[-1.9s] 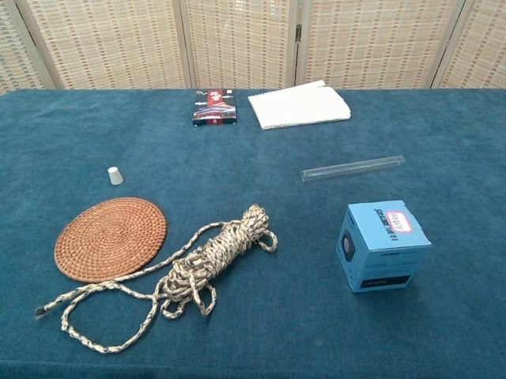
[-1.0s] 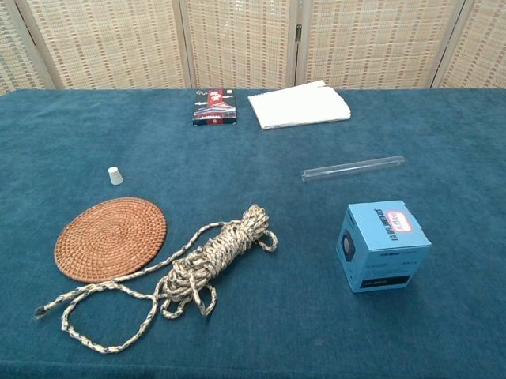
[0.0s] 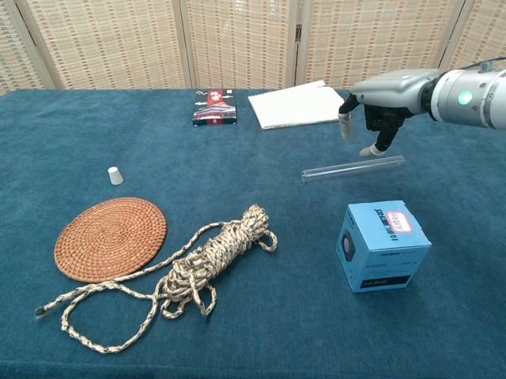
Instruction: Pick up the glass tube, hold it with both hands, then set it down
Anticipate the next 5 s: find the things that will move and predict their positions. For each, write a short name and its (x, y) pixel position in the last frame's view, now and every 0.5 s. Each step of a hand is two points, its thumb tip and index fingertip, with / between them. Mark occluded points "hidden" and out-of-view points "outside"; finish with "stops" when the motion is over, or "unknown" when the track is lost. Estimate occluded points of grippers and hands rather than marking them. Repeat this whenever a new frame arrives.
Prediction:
clear glass test tube: (353, 168) (353, 168) (353, 168) (353, 167) (349, 160) (371, 116) (432, 92) (446, 106) (453, 112) stops
small white stopper: (115, 176) (115, 176) (115, 176) (115, 176) (115, 176) (115, 176) (115, 176) (115, 176) (115, 176) (108, 176) (104, 176)
left robot hand: outside outside outside outside outside outside (40, 147)/(80, 122) (75, 171)/(118, 145) (91, 193)/(132, 170) (75, 192)/(116, 169) (75, 195)/(115, 171)
right robot hand: (361, 153)/(347, 138) (352, 167)/(340, 155) (349, 174)/(338, 163) (346, 174)/(338, 164) (343, 166)/(336, 155) (369, 121)/(362, 107) (430, 98)/(422, 83) (445, 112)/(436, 96) (451, 118)/(442, 103) stops

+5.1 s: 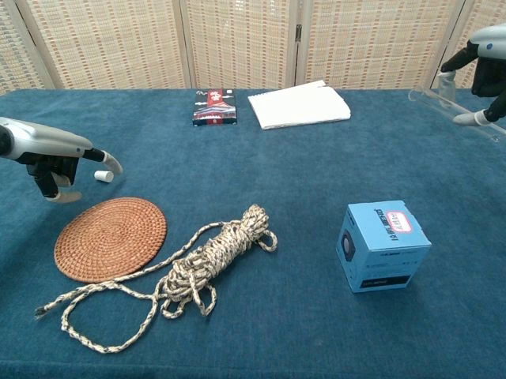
clear glass test tube: (457, 114) (460, 115) (459, 114) (461, 112) (463, 113) (462, 116) (463, 117) (465, 118) (464, 118) (463, 118) (433, 116)
small white stopper: (104, 176) (104, 176) (96, 171) (91, 171) (90, 171) (90, 171) (90, 171) (90, 171) (90, 171) (91, 168) (102, 136)
left robot hand: (80, 196)/(120, 172) (74, 200)/(112, 178) (58, 188)/(97, 166) (57, 172)/(95, 148) (74, 164)/(101, 141) (79, 170)/(96, 153) (85, 173)/(97, 161) (86, 172)/(97, 162) (86, 171)/(94, 163) (87, 169)/(94, 160) (97, 137)/(103, 128)
right robot hand: (455, 120)/(447, 104) (459, 121)/(450, 105) (457, 119)/(448, 103) (460, 117)/(452, 101) (462, 119)/(453, 103) (460, 122)/(452, 106) (462, 122)/(454, 107) (464, 123)/(455, 108) (463, 123)/(454, 108) (463, 124)/(454, 109) (432, 121)/(424, 106)

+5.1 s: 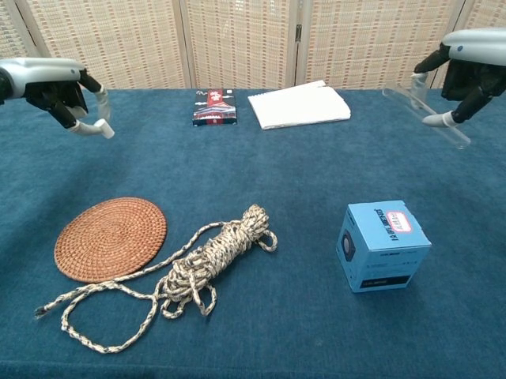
clear glass test tube: (425, 115) (348, 111) (294, 105) (272, 99) (267, 104) (260, 107) (258, 107) (261, 108) (260, 108) (256, 108) (259, 112)
small white stopper: (104, 129) (130, 66) (175, 30) (207, 17) (221, 26) (232, 36) (233, 41) (232, 45) (231, 49) (233, 55) (240, 60)
left robot hand: (100, 130)/(105, 120) (124, 68)/(130, 57) (167, 32)/(173, 17) (200, 20)/(207, 6) (213, 29)/(221, 15) (225, 39)/(235, 24) (225, 43)/(236, 29) (224, 47)/(234, 33) (224, 51)/(235, 37) (227, 56)/(237, 43) (222, 57)/(247, 36)
right robot hand: (425, 121)/(417, 106) (347, 117)/(344, 103) (293, 111)/(291, 98) (270, 104)/(269, 91) (267, 109)/(264, 97) (261, 113)/(258, 99) stops

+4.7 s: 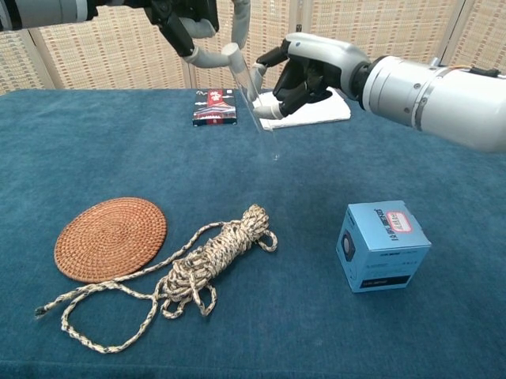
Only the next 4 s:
clear glass test tube: (255, 108) (262, 114) (315, 113) (339, 156) (322, 167) (316, 172) (317, 176) stops
small white stopper: (234, 58) (244, 61) (277, 76) (293, 133) (267, 159) (263, 175) (264, 185) (266, 193) (266, 193)
left robot hand: (228, 59)/(238, 47) (218, 56)/(252, 29) (161, 73)/(203, 13) (138, 85)/(177, 27) (130, 95)/(168, 38) (129, 112)/(170, 57) (78, 102)/(108, 47) (38, 94)/(58, 39) outside
right robot hand: (255, 112)/(252, 99) (262, 116)/(259, 102) (313, 114)/(307, 103) (331, 156)/(327, 148) (309, 168)/(308, 159) (304, 177)/(302, 169) (372, 138)/(364, 125) (426, 107)/(414, 89) outside

